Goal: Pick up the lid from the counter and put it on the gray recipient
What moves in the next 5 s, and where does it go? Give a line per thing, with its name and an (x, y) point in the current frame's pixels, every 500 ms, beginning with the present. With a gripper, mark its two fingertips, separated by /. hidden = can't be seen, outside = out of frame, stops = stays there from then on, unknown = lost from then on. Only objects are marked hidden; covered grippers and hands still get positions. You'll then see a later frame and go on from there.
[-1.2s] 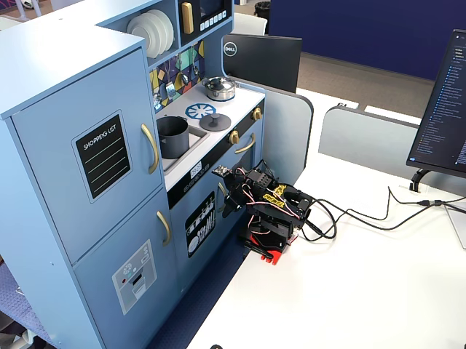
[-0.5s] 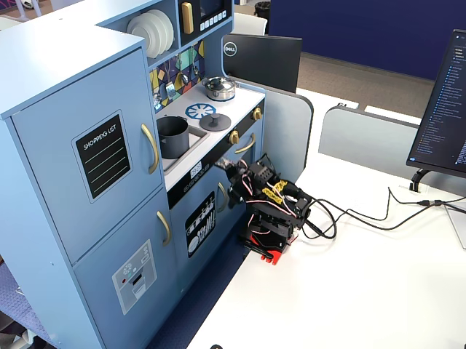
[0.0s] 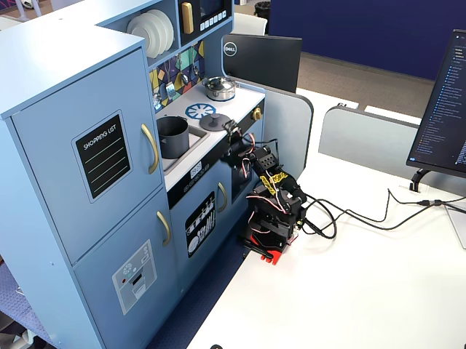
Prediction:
gray lid: (215, 121) (215, 122) (215, 122) (216, 123) (215, 121) (210, 113) (205, 105) (197, 102) (172, 115) (170, 121) (171, 123)
black robot gripper: (221, 158)/(223, 159) (215, 146)/(220, 145) (210, 134)/(217, 131) (205, 121)/(214, 117) (203, 120)/(211, 116) (201, 112)/(208, 108) (199, 103)/(205, 100) (193, 99)/(197, 96) (166, 112)/(169, 108) (164, 119)/(167, 115) (163, 125)/(167, 117)

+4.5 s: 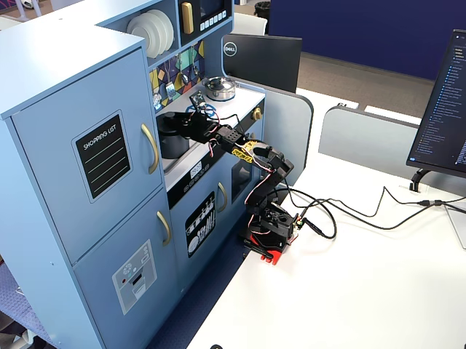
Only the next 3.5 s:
black robot gripper: (164, 119)/(167, 115) (163, 125)/(167, 117) (175, 142)/(180, 134) (191, 163)/(196, 155) (205, 181)/(210, 175) (212, 194)/(216, 190) (219, 206)/(221, 205) (224, 216)/(226, 217)

